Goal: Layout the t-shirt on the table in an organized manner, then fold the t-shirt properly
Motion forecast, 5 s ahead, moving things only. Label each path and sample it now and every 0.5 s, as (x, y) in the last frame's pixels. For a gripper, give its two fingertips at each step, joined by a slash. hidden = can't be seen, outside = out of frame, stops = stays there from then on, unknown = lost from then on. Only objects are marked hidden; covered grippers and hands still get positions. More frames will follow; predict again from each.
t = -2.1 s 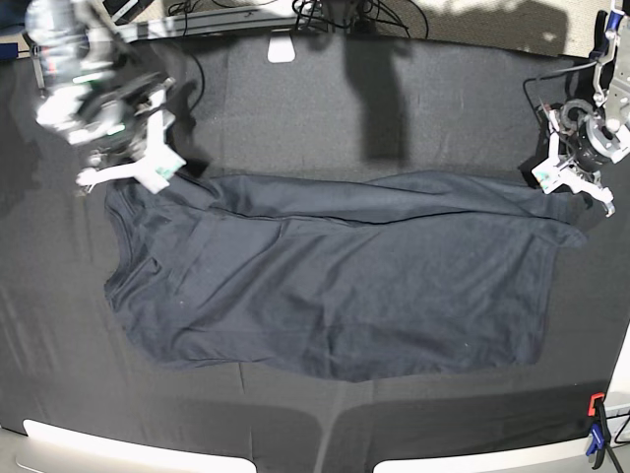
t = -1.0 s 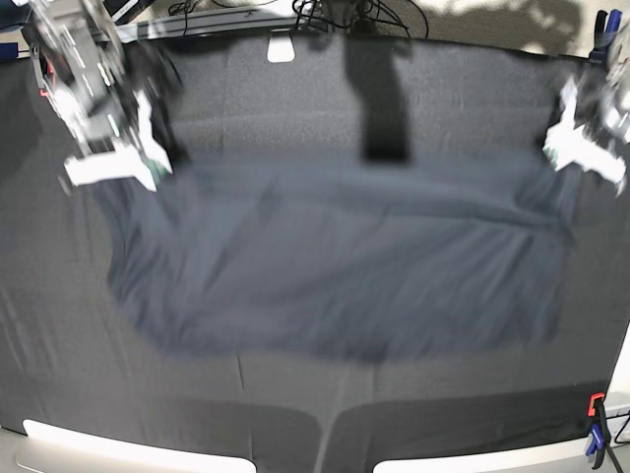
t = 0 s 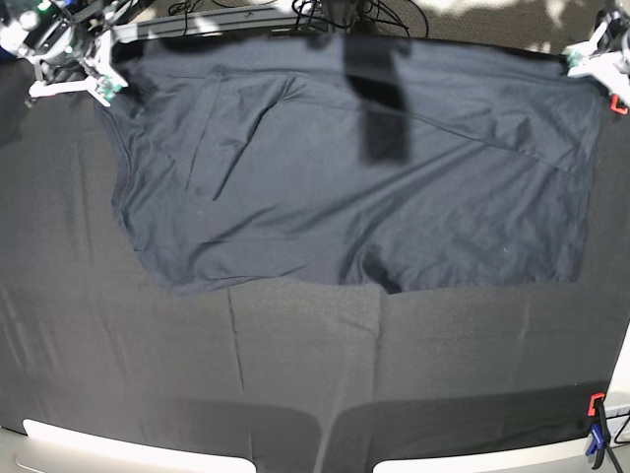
robot's left gripper: (607, 77)/(603, 57) (607, 161)/(596, 141) (610, 271)/(594, 268) (581, 275)/(568, 277) (548, 264)/(546, 264) (545, 263)/(544, 263) stops
robot's right gripper: (115, 66)/(103, 80) (107, 134)/(88, 149) (125, 232)/(99, 237) (130, 245)/(103, 248) (124, 251)/(98, 255) (154, 284)/(130, 284) (146, 316)/(124, 311) (171, 291)/(148, 290) (175, 295)/(166, 296) (171, 296)/(145, 298) (192, 293)/(175, 294)

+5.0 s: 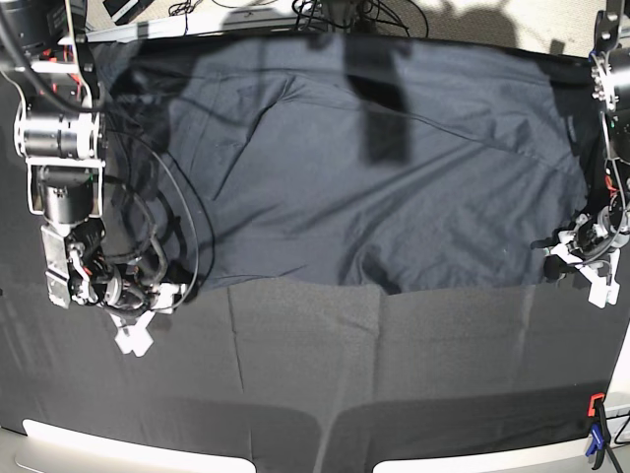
dark navy t-shirt: (350, 163) (349, 167) (347, 158) (344, 150) (342, 142) (340, 136) stops
robot's left gripper: (542, 265)/(541, 265) (545, 276)/(544, 276) (583, 281)/(583, 281) (608, 241)/(607, 241) (582, 188)/(581, 189) (583, 157)/(581, 157) (607, 172)/(591, 174) (611, 183)/(594, 185) stops
robot's right gripper: (192, 293)/(175, 294) (181, 329)/(179, 329) (173, 311)/(171, 312) (160, 266)/(159, 267) (138, 221)/(136, 221) (150, 182)/(134, 188) (158, 273)/(138, 280) (233, 301)/(212, 309) (239, 267)/(219, 273) (235, 264)/(233, 265) (242, 290)/(241, 290)

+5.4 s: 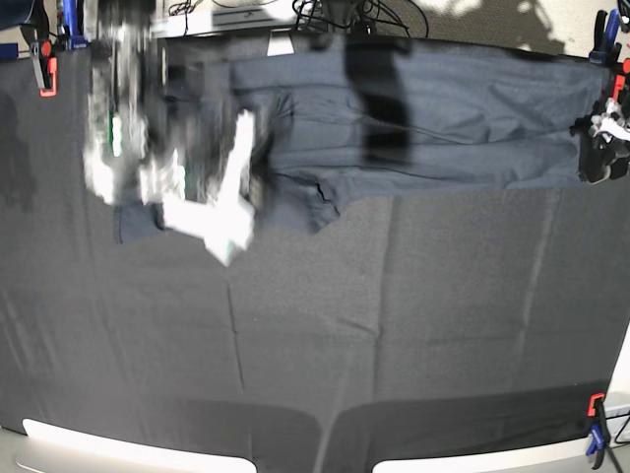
dark navy t-shirt: (337, 133) (337, 132) (337, 131) (337, 131) (337, 131) (337, 131) (349, 134) (356, 135) stops
robot's left gripper: (610, 180)/(592, 182) (610, 181)/(593, 183) (610, 181)/(592, 183) (604, 163)/(585, 164) (598, 146)/(578, 146) (574, 139)/(570, 139) (598, 156)/(596, 156) (614, 149)/(598, 148) (604, 146)/(589, 149) (579, 140)/(569, 143) (595, 150)/(594, 150)
robot's right gripper: (263, 197)/(262, 198) (279, 107)/(278, 108) (315, 87)/(296, 109) (290, 158)/(270, 180) (290, 160)/(270, 183) (290, 160)/(270, 183) (271, 172)/(249, 193) (227, 197)/(203, 214) (227, 197)/(203, 214) (227, 197)/(203, 214) (212, 199)/(189, 217)

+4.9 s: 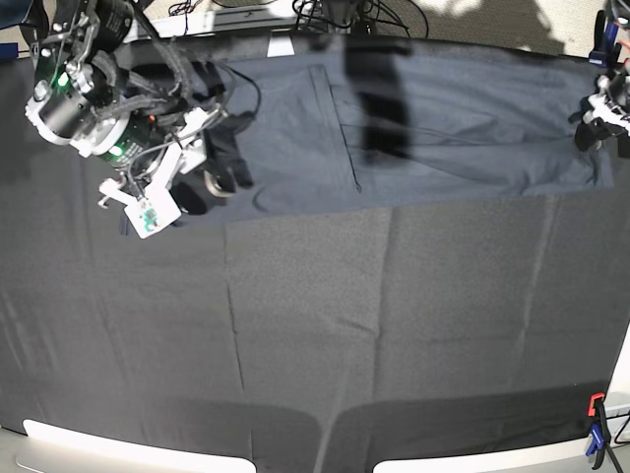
dark navy t-shirt: (356, 135) (358, 137) (335, 138) (309, 137) (301, 136) (293, 136) stops
robot's left gripper: (586, 146)/(585, 147) (568, 156)/(567, 156) (467, 154)/(466, 153) (382, 163)/(381, 162) (305, 178)/(285, 157) (424, 177)/(397, 156) (444, 160)/(441, 159) (389, 169)/(388, 168) (368, 160)/(346, 139) (412, 172)/(387, 154) (457, 199)/(430, 182)
robot's right gripper: (222, 196)/(198, 214) (162, 226)/(138, 240) (156, 223)/(133, 234) (147, 227)/(124, 239) (152, 229)/(129, 241) (152, 229)/(129, 241) (152, 229)/(129, 241) (152, 229)/(129, 241) (152, 229)/(129, 241) (156, 215)/(134, 227) (96, 187)/(71, 189)

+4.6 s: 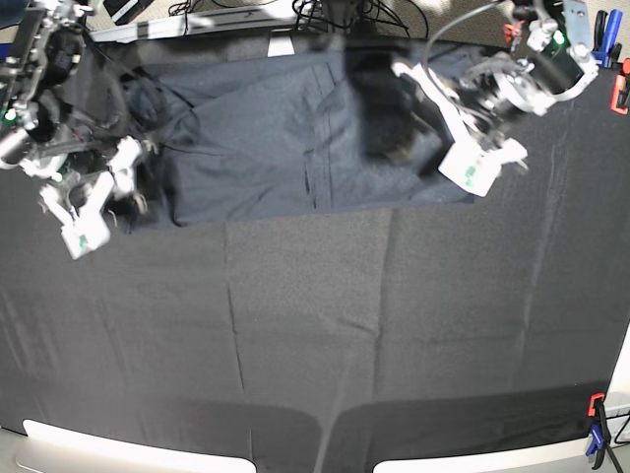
dark navy t-shirt: (293, 136) (293, 136) (293, 136) (293, 136) (277, 139) (313, 144) (348, 145) (355, 144) stops
robot's left gripper: (419, 179)/(393, 161) (457, 201)/(430, 184) (456, 203)/(430, 186) (456, 203)/(430, 186) (468, 199)/(441, 182) (491, 172)/(467, 161) (559, 177)/(536, 170) (597, 173)/(575, 169) stops
robot's right gripper: (149, 203)/(127, 215) (102, 174)/(78, 175) (125, 174)/(108, 171) (171, 176)/(154, 176) (148, 181)/(147, 181) (190, 224)/(189, 224) (386, 199)/(384, 200) (499, 165)/(472, 194) (445, 182)/(418, 211) (383, 188)/(356, 214) (371, 183)/(370, 184)

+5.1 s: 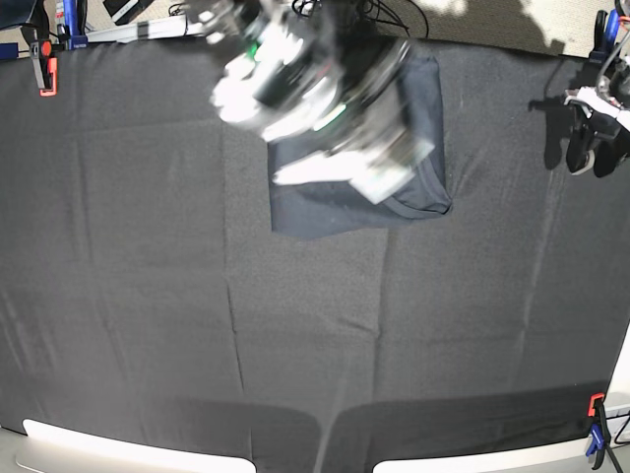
dark navy t-shirt: (355, 144) (355, 144) (355, 144) (355, 144) (356, 149) (365, 179) (375, 191) (380, 188) stops
robot's left gripper: (595, 178)/(573, 173) (595, 177)/(573, 173) (526, 160)/(526, 160) (381, 64)/(381, 64) (392, 69)/(392, 69) (455, 159)/(455, 159) (464, 223)/(464, 223) (530, 191)/(530, 191) (535, 15)/(535, 15) outside outside
robot's right gripper: (427, 145)/(426, 147) (497, 77)/(487, 105) (386, 219)/(385, 220) (260, 270)/(260, 270) (270, 268)/(270, 268) (270, 231)/(269, 232) (312, 159)/(312, 160) (239, 166)/(239, 166) (194, 8)/(193, 8) outside outside

